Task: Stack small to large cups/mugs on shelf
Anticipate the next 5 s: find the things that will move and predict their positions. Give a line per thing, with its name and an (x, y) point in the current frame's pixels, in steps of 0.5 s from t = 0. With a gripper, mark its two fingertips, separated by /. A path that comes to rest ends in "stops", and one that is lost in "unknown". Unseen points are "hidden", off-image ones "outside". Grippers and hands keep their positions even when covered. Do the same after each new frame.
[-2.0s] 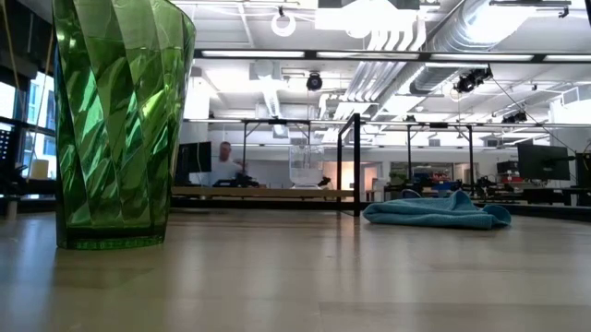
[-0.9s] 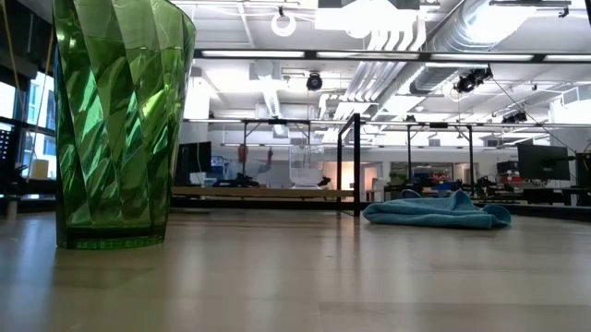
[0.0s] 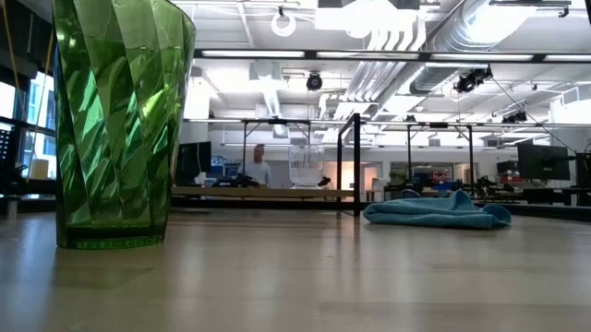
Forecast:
orange cup: hidden hidden hidden hidden (236, 56) (243, 110) (254, 113) (248, 125) (254, 144) (254, 149) (248, 150)
robot's left gripper: outside outside outside outside (222, 26)/(222, 26) (232, 80)/(232, 80) (244, 87)/(244, 87) (241, 100)/(241, 100) (247, 118)/(247, 118) (245, 124)/(245, 124) (241, 125)/(241, 125)

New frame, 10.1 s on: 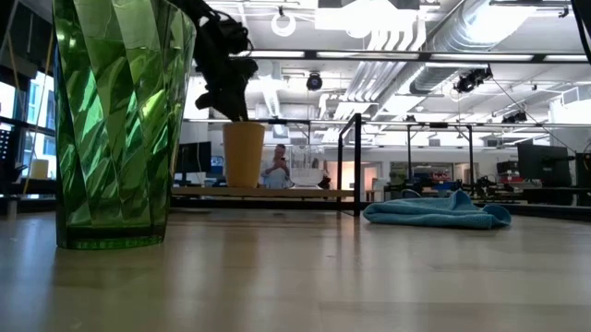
green faceted tumbler: (120, 116) (120, 116) (120, 116) (120, 116) (120, 116) (120, 116) (120, 116) (120, 116) (120, 116) (110, 116) (94, 115)
robot's left gripper: (240, 117)/(246, 113) (215, 82)/(219, 76) (204, 32)/(202, 21) outside outside (174, 31)/(161, 16) (179, 28)/(164, 9) (172, 49)/(156, 31) (174, 55)/(158, 38) (166, 70)/(156, 60) (155, 71)/(153, 70)

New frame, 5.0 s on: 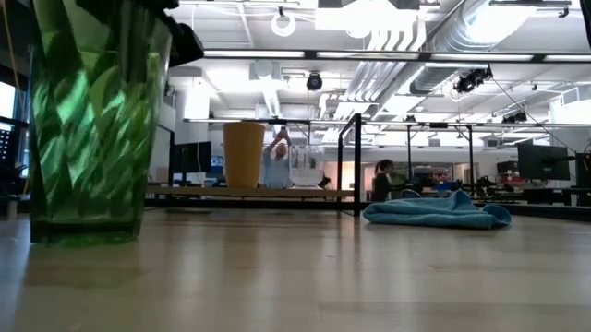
green faceted tumbler: (94, 115) (140, 104) (174, 100) (185, 112) (185, 123) (183, 133) (188, 133) (190, 136) (191, 140) stops
robot's left gripper: (155, 71)/(153, 70) (173, 62)/(173, 62) (193, 70)/(193, 70) (194, 82)/(194, 82) (188, 91)/(188, 91) (180, 102)/(180, 102) (185, 109)/(185, 109) (189, 110)/(189, 110) (192, 110)/(192, 110) (187, 115)/(187, 115) (190, 120)/(190, 120)
robot's right gripper: outside outside outside outside outside outside outside outside/(333, 4) stops

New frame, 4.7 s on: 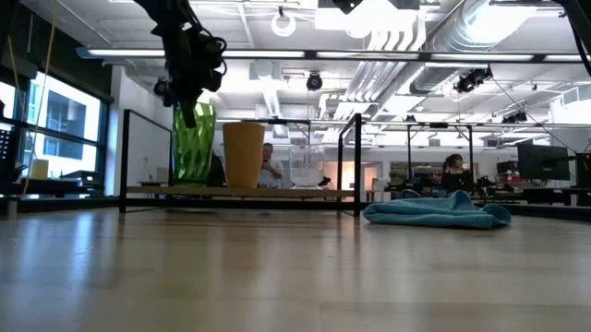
robot's left gripper: (192, 120)/(192, 120) (188, 121)/(188, 121) (185, 121)/(185, 121) (185, 120)/(185, 120) (184, 122)/(185, 121) (187, 118)/(189, 116) (190, 93)/(193, 91) (227, 15)/(227, 9) outside outside outside
robot's right gripper: outside/(334, 1) outside outside outside outside outside outside outside outside outside outside

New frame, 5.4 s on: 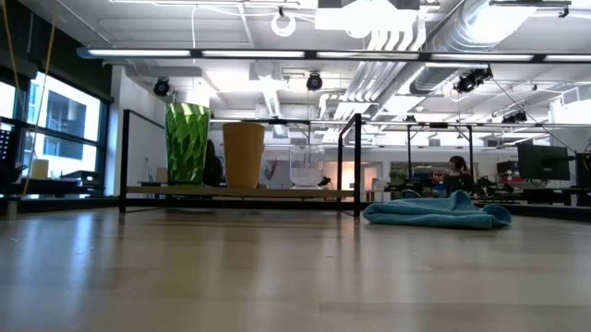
robot's left gripper: outside outside outside outside outside outside outside outside (147, 38)/(147, 38) (144, 51)/(144, 51) (144, 51)/(144, 51)

